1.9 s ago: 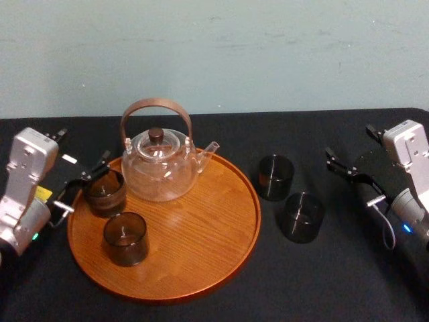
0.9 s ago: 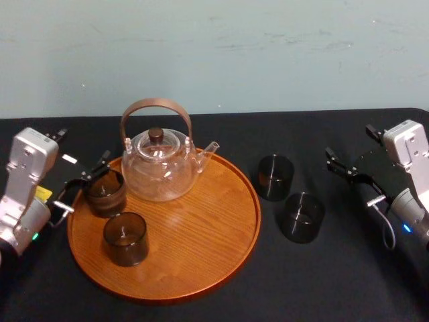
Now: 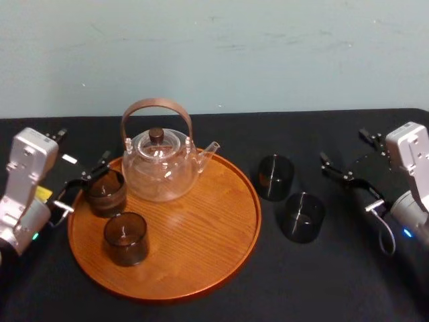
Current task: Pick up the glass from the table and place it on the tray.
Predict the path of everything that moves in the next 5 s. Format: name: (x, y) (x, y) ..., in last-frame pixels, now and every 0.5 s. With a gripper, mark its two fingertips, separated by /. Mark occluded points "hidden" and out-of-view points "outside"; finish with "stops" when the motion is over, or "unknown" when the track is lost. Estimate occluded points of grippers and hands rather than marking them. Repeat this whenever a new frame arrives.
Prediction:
smoky glass cup: (303, 217) (303, 217) (303, 217) (303, 217) (303, 217) (303, 217) (303, 216) (302, 215) (301, 215) (290, 215) (271, 215)
robot's right gripper: (323, 152)/(361, 132) (304, 183)/(340, 160) (300, 205)/(335, 182) (302, 215)/(337, 194) (297, 224)/(330, 205) (293, 227)/(325, 208) (289, 222)/(320, 203) (281, 220)/(311, 202) (280, 219)/(309, 202) (281, 219)/(308, 202) (269, 214)/(297, 194)

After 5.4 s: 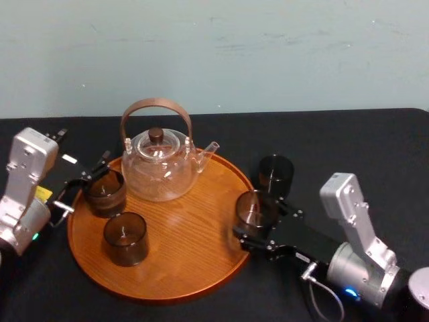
smoky glass cup: (256, 215) (222, 221) (205, 226) (198, 230) (194, 234) (190, 236) stops
robot's right gripper: (234, 225)/(260, 200) (199, 233)/(223, 205) (184, 238)/(207, 210) (178, 241)/(201, 214) (174, 246)/(197, 218) (171, 247)/(194, 220) (171, 248)/(194, 221) (171, 248)/(194, 221) (170, 250)/(195, 220) (177, 232)/(204, 202) (189, 216)/(217, 182)

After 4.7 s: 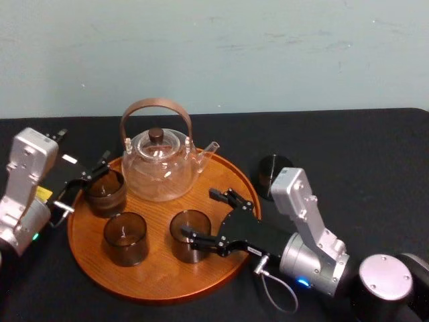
robot's right gripper: (182, 223)/(210, 191) (194, 212)/(222, 179) (216, 201)/(248, 171) (258, 204)/(291, 180) (288, 204)/(323, 185) (283, 197)/(317, 180) (274, 189)/(306, 173) (270, 183)/(301, 168) (263, 178)/(293, 163) (257, 176)/(285, 162) (258, 176)/(286, 162)

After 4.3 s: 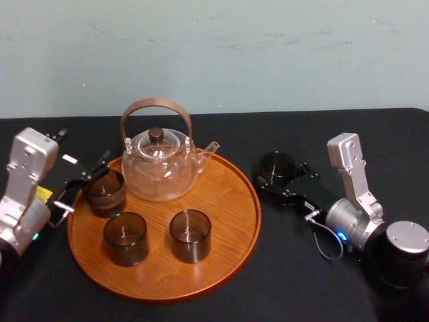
smoky glass cup: (277, 174) (277, 173) (278, 173) (278, 172) (278, 166) (271, 160) (258, 160) (244, 165) (234, 174) (227, 186) (225, 188)
robot's right gripper: (259, 177)/(288, 163) (257, 176)/(286, 162) (259, 175)/(285, 162) (260, 175)/(286, 162) (260, 169)/(286, 155) (252, 164)/(279, 147) (239, 166)/(265, 147) (222, 172)/(248, 153) (213, 182)/(237, 163) (208, 194)/(231, 174) (207, 195)/(230, 175)

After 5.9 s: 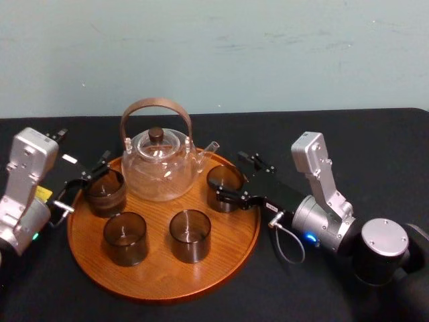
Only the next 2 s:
robot's right gripper: (211, 178)/(238, 155) (227, 169)/(255, 144) (274, 170)/(306, 150) (296, 181)/(330, 165) (296, 181)/(330, 165)

